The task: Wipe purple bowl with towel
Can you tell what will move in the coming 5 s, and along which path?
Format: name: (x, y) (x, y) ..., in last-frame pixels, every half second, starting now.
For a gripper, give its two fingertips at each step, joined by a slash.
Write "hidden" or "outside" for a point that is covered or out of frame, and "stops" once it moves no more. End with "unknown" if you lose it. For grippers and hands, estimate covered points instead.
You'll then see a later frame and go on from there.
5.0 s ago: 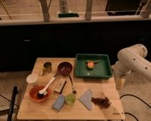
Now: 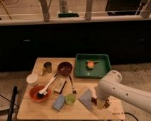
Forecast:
robot's right gripper: (99, 108)/(95, 90) (97, 109)/(94, 91) (96, 110)/(92, 92) (95, 111)/(92, 93) (95, 111)/(91, 94) (92, 109)/(88, 92) (91, 108)/(87, 93) (89, 102)/(88, 98) (89, 101)/(89, 100) (89, 99)/(89, 98) (89, 98)/(88, 97)

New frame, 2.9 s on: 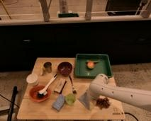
grey folded towel: (87, 99) (86, 99) (86, 98) (86, 97) (86, 97) (85, 94) (84, 92) (82, 89) (81, 86) (80, 83) (78, 80)
robot's right gripper: (91, 108)/(87, 93) (90, 104)/(88, 97) (89, 101)/(89, 100) (89, 100)/(89, 99) (89, 99)/(89, 97) (86, 95)/(86, 94) (84, 92)/(84, 91) (83, 89)/(83, 88) (83, 86)/(83, 85) (83, 83)/(83, 82) (83, 79)/(82, 78)

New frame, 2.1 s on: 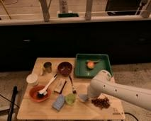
grey folded towel: (86, 97) (85, 94) (83, 91) (82, 88) (81, 85) (79, 82) (78, 80) (77, 77) (75, 74) (74, 71) (72, 68)
robot's right gripper: (89, 98)/(88, 97) (86, 95)/(85, 93) (84, 92)/(84, 90) (83, 88)/(83, 87) (83, 85)/(83, 84) (83, 82)/(83, 81) (82, 79)/(82, 78) (81, 75)/(81, 74) (80, 73)/(80, 72) (78, 71)/(77, 70) (75, 69)/(75, 68)

